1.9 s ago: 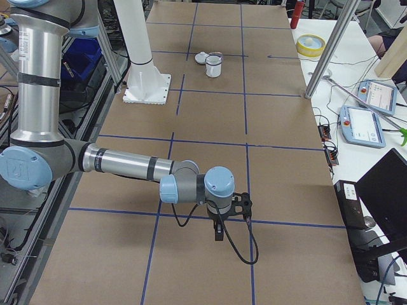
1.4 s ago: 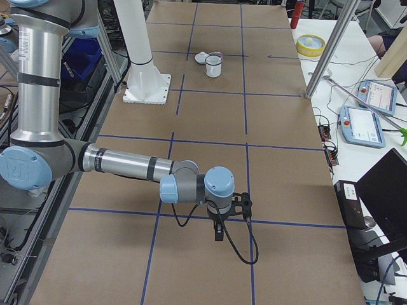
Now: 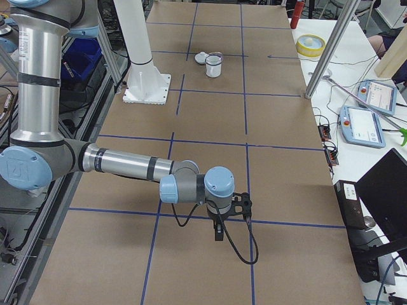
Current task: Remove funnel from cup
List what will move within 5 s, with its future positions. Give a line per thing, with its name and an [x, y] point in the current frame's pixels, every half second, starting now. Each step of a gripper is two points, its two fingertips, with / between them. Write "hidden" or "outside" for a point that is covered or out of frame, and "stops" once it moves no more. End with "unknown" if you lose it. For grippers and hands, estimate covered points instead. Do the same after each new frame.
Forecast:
robot's left gripper: outside outside [234, 5]/[235, 9] [230, 29]/[235, 32] [221, 43]/[227, 49] [217, 52]/[223, 58] [213, 57]/[220, 64] [212, 60]/[219, 67] [213, 63]/[219, 68] [216, 64]/[220, 68] [218, 65]/[220, 67]

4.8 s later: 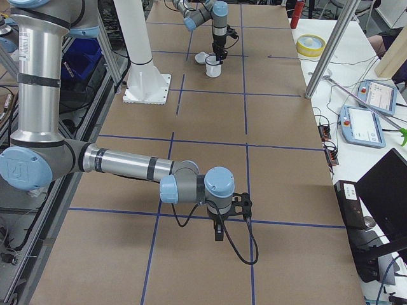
clear glass funnel: [214, 58] [213, 56] [212, 48] [224, 45] [243, 49] [249, 55] [255, 61] [258, 65] stops
robot's left gripper: [217, 64]/[221, 68] [219, 66]/[219, 66] [216, 55]/[216, 55] [231, 46]/[232, 46] [250, 52]/[250, 52] [259, 58]/[260, 58] [261, 63]/[261, 63] [259, 63]/[262, 61] [247, 58]/[254, 55] [224, 52]/[232, 54] [200, 48]/[207, 53]

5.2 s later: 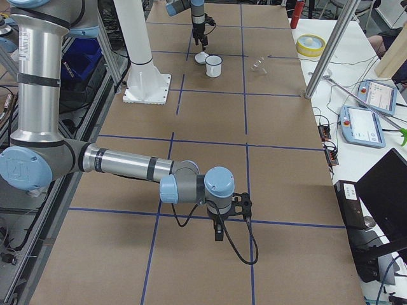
white lid with knob: [202, 58] [202, 58] [202, 58] [202, 58] [202, 57] [203, 55] [207, 49] [209, 48] [211, 53] [213, 57] [214, 58]
robot's left gripper: [197, 49]/[204, 54] [198, 54]/[204, 59] [200, 57]/[204, 61] [200, 56]/[204, 60] [200, 56]/[204, 59] [200, 54]/[203, 56] [202, 40]/[205, 42] [208, 49]/[211, 52] [210, 54]/[213, 57] stops

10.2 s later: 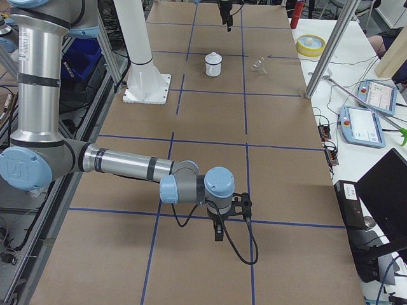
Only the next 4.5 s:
robot's left gripper: [224, 29]/[228, 35] [231, 6]/[232, 13] outside outside stops

